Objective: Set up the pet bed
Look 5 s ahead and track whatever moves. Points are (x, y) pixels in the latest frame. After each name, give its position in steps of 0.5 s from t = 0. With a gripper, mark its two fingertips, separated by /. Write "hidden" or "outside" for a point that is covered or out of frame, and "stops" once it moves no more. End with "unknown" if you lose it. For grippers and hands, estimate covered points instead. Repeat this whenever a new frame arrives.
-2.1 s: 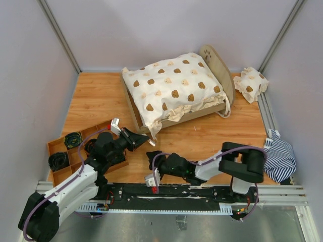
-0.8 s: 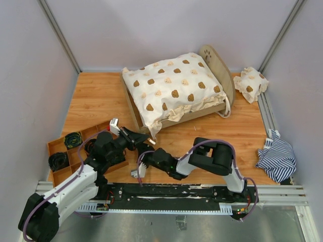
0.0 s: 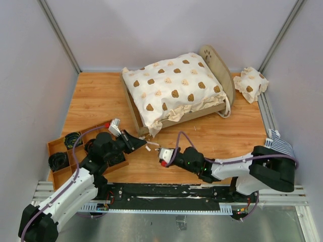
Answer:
robot's left gripper: (146, 141)/(146, 141) (148, 150)/(148, 150) (144, 154)/(144, 154) (140, 154)/(141, 154) (139, 146)/(144, 144) (140, 139)/(144, 137) (140, 139)/(144, 137) (139, 138)/(142, 135) (140, 139)/(142, 135) (140, 136)/(142, 131) (142, 134)/(143, 131)
robot's right gripper: (157, 150)/(157, 150) (166, 138)/(166, 138) (175, 142)/(175, 141) (181, 139)/(181, 139) (155, 143)/(155, 142) (155, 137)/(155, 137) (154, 132)/(154, 132) (150, 133)/(150, 133) (145, 132)/(145, 132) stops

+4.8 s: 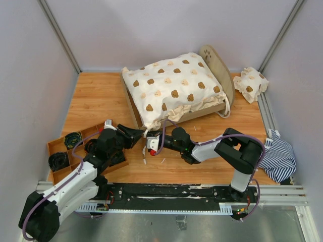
robot's left gripper: (141, 135)/(143, 130) (142, 134)/(143, 131) (143, 130)/(143, 130) (142, 128)/(142, 128) (142, 126)/(142, 126) (133, 112)/(133, 112) (116, 96)/(116, 96) (122, 94)/(125, 92) (137, 132)/(140, 124) (141, 137)/(143, 129) (136, 125)/(136, 125)
robot's right gripper: (144, 133)/(144, 133) (143, 133)/(143, 133) (144, 134)/(145, 129) (150, 142)/(154, 137) (142, 145)/(147, 142) (143, 144)/(143, 144) (147, 143)/(148, 143) stops

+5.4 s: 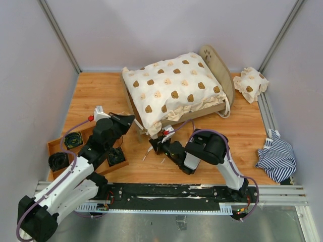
robot's left gripper: (134, 115)/(134, 115) (130, 112)/(132, 110) (118, 123)/(125, 117) (118, 122)/(125, 118) (133, 128)/(141, 126) (138, 131)/(138, 131) (134, 140)/(141, 138) (130, 124)/(139, 121) (138, 131)/(145, 129) (137, 130)/(143, 128) (135, 131)/(141, 129)
robot's right gripper: (150, 140)/(150, 140) (154, 143)/(157, 141) (155, 137)/(162, 132) (154, 133)/(155, 132) (151, 131)/(151, 131) (149, 131)/(150, 131) (147, 131)/(147, 130) (147, 129)/(147, 129) (147, 129)/(147, 129) (147, 130)/(147, 129) (141, 127)/(141, 127)

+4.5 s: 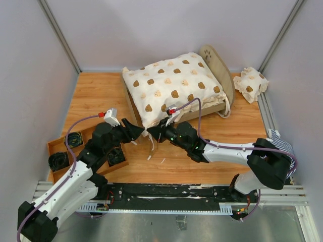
bear-print mattress with ties: (172, 91) (171, 90) (171, 90) (171, 90) (171, 90) (171, 91) (171, 93) (171, 93) (169, 95) (174, 98) (177, 96)
wooden pet bed frame: (180, 93) (180, 93) (180, 93) (180, 93) (180, 93) (180, 93) (180, 93) (180, 93) (177, 95) (181, 100) (182, 99)
robot's left gripper: (137, 130)/(143, 128) (135, 131)/(141, 129) (137, 131)/(143, 129) (143, 124)/(151, 124) (144, 128)/(152, 128) (143, 129)/(143, 129) (140, 129)/(141, 129) (130, 120)/(141, 119) (131, 119)/(133, 119) (124, 117)/(125, 117) (122, 104)/(127, 104)
robot's right gripper: (147, 129)/(147, 129) (141, 127)/(141, 127) (149, 128)/(156, 124) (168, 121)/(176, 115) (176, 117)/(176, 116) (180, 111)/(180, 110) (183, 116)/(183, 116) (190, 113)/(200, 106) (211, 102)/(225, 98) (213, 132)/(222, 130) (213, 128)/(221, 127)

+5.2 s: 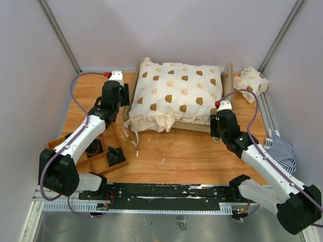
robot's left gripper: (116, 95)/(126, 95) (137, 98)/(147, 101) (157, 119)/(165, 124) (185, 125)/(190, 130) (197, 125)/(201, 130) (204, 125)/(204, 125) (206, 119)/(206, 119) (204, 113)/(204, 113) (197, 105)/(197, 105) (193, 102)/(193, 102) (192, 102)/(192, 102)
robot's right gripper: (213, 127)/(221, 126) (214, 133)/(223, 132) (214, 126)/(214, 126) (204, 121)/(205, 121) (204, 121)/(205, 121) (204, 124)/(209, 123) (205, 135)/(211, 134) (208, 138)/(213, 137) (220, 122)/(220, 122) (220, 105)/(220, 105) (215, 100)/(215, 100)

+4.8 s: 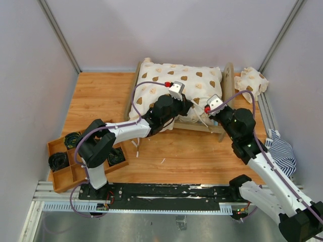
bear-print mattress with ties: (176, 94) (176, 94) (176, 94) (176, 94) (176, 94) (175, 88) stops
wooden pet bed frame: (182, 99) (182, 99) (182, 99) (182, 99) (182, 99) (182, 90) (183, 87) stops
robot's left gripper: (192, 102)/(192, 102) (192, 102)/(192, 102) (192, 102)/(192, 102) (193, 102)/(193, 102) (193, 103)/(193, 103) (192, 103)/(192, 103) (194, 104)/(194, 104) (195, 105)/(195, 105) (196, 105)/(196, 105) (196, 106)/(196, 106) (201, 111)/(201, 111)
robot's right gripper: (215, 100)/(215, 100) (216, 101)/(216, 101) (213, 114)/(214, 113) (210, 120)/(217, 115) (219, 129)/(227, 129) (227, 114)/(230, 114) (223, 119)/(231, 121) (219, 130)/(225, 133) (216, 123)/(220, 126) (216, 121)/(216, 121) (218, 128)/(218, 128)

